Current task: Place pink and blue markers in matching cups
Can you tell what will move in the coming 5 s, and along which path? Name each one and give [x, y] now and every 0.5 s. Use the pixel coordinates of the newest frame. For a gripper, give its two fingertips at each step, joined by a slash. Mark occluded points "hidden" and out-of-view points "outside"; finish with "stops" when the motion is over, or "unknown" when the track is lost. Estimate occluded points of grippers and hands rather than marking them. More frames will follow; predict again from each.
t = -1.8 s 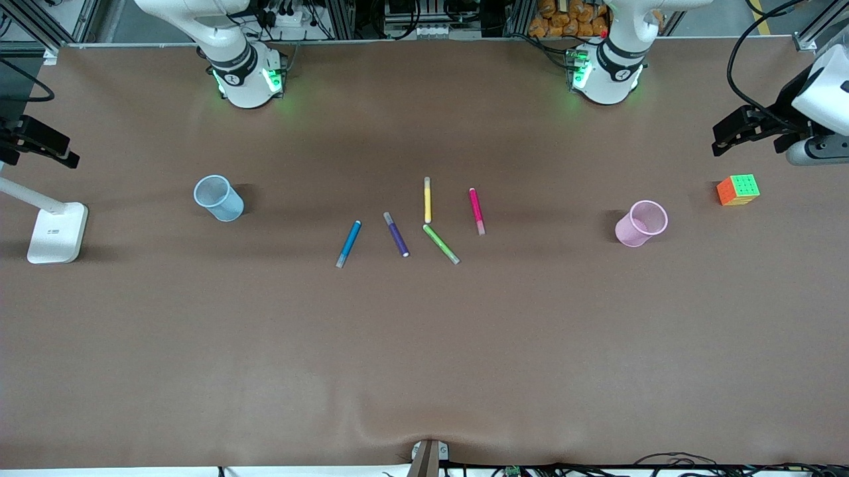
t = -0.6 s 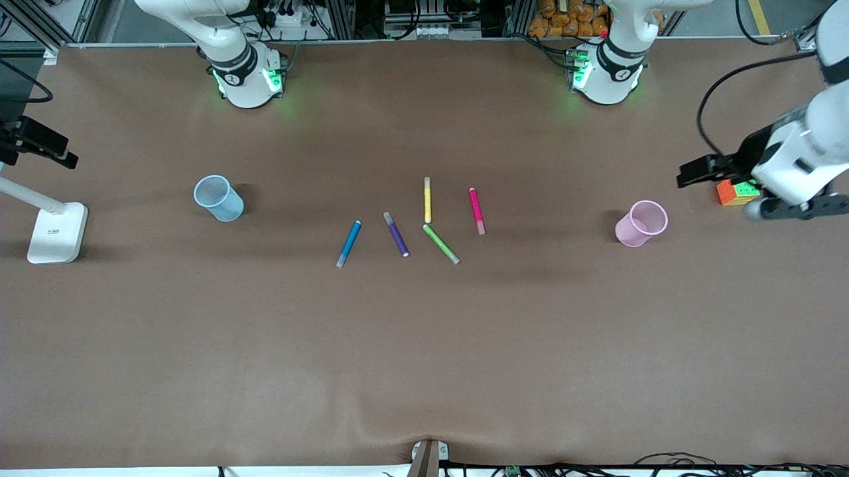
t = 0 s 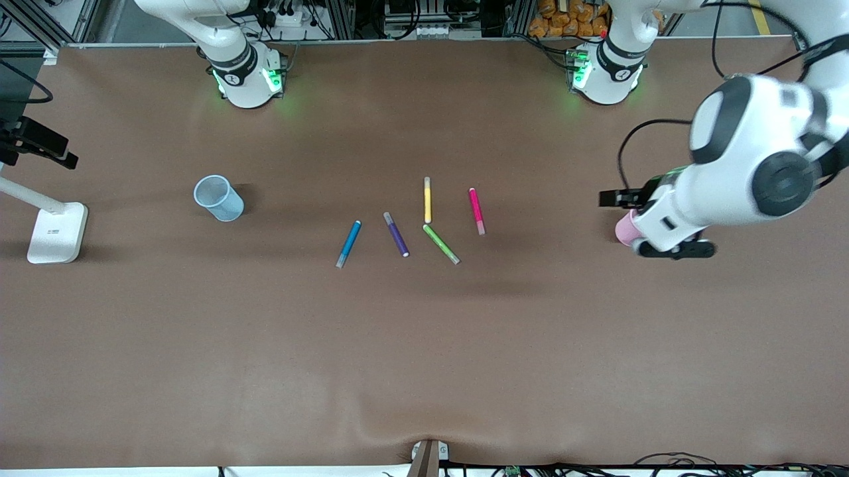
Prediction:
robot's left gripper: [605, 203]/[650, 203] [563, 214]/[605, 213] [528, 216]/[567, 213] [510, 218]/[548, 216] [492, 223]/[528, 218] [477, 225]/[510, 217] [470, 226]/[494, 219] [472, 225]/[489, 220] [472, 225]/[484, 221] [475, 224]/[481, 222] [486, 224]/[492, 222]
robot's right gripper: [18, 161]/[74, 164] [18, 161]/[74, 164] [19, 161]/[74, 164] [33, 174]/[87, 177] [51, 188]/[103, 192] [72, 203]/[121, 206] [82, 202]/[130, 204] [133, 234]/[177, 237] [189, 245]/[227, 252] [236, 259]/[273, 266] [297, 259]/[331, 266]

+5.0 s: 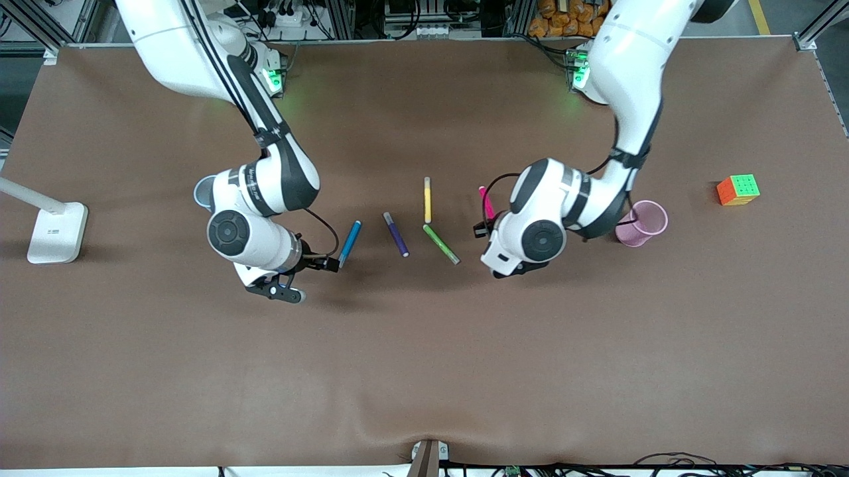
pink marker: [490, 209] [512, 209] [539, 210] [582, 218] [642, 215] [682, 210] [691, 207] [692, 215] [686, 221] [670, 222] [655, 221]
blue marker: [349, 244] [349, 244] [349, 244] [349, 244] [345, 242] [304, 234] [253, 215] [224, 198] [211, 192] [211, 197] [214, 200]
robot's left gripper: [489, 223]/[495, 222] [515, 224]/[522, 222] [542, 225]/[549, 223] [587, 233]/[594, 230] [651, 230]/[659, 228] [697, 220]/[705, 218] [702, 218]/[710, 216] [692, 228]/[700, 228] [693, 231]/[701, 231] [674, 231]/[682, 231] [658, 229]/[665, 230]
robot's right gripper: [298, 259]/[332, 267] [319, 260]/[341, 265] [328, 261]/[346, 265] [335, 263]/[347, 266] [336, 263]/[342, 264] [303, 264]/[309, 265] [253, 247]/[259, 244] [229, 219]/[234, 215] [218, 210]/[221, 204] [222, 209]/[223, 203] [226, 208]/[226, 202]

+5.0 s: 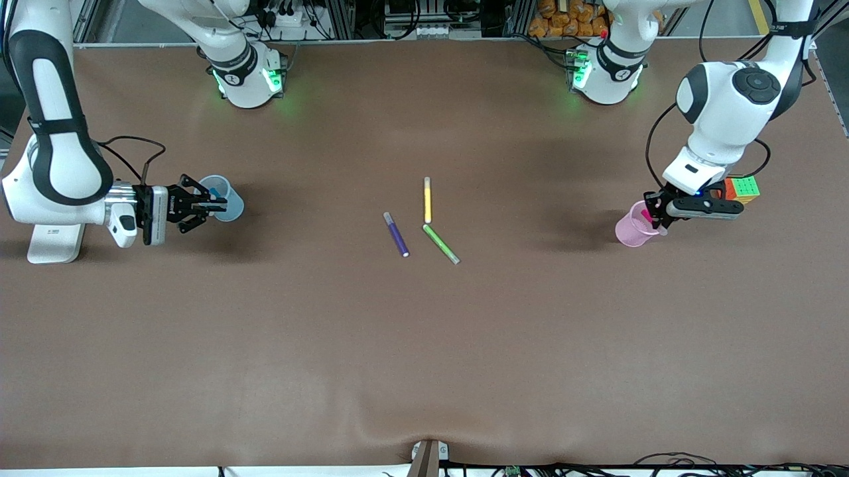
robot's left gripper: [657, 229]/[664, 229] [652, 227]/[660, 227] [649, 226]/[657, 227] [640, 226]/[670, 227] [649, 227]/[690, 230] [666, 224]/[710, 226] [689, 214]/[738, 216] [711, 210]/[764, 211] [716, 193]/[769, 194] [730, 162]/[784, 162] [725, 148]/[781, 148]
robot's right gripper: [225, 207]/[226, 201] [217, 212]/[219, 189] [191, 228]/[198, 193] [117, 238]/[142, 208] [32, 247]/[78, 221] [27, 208]/[76, 200] [33, 171]/[84, 167] [45, 164]/[98, 164] [39, 160]/[96, 161] [24, 156]/[81, 158] [15, 155]/[71, 159]

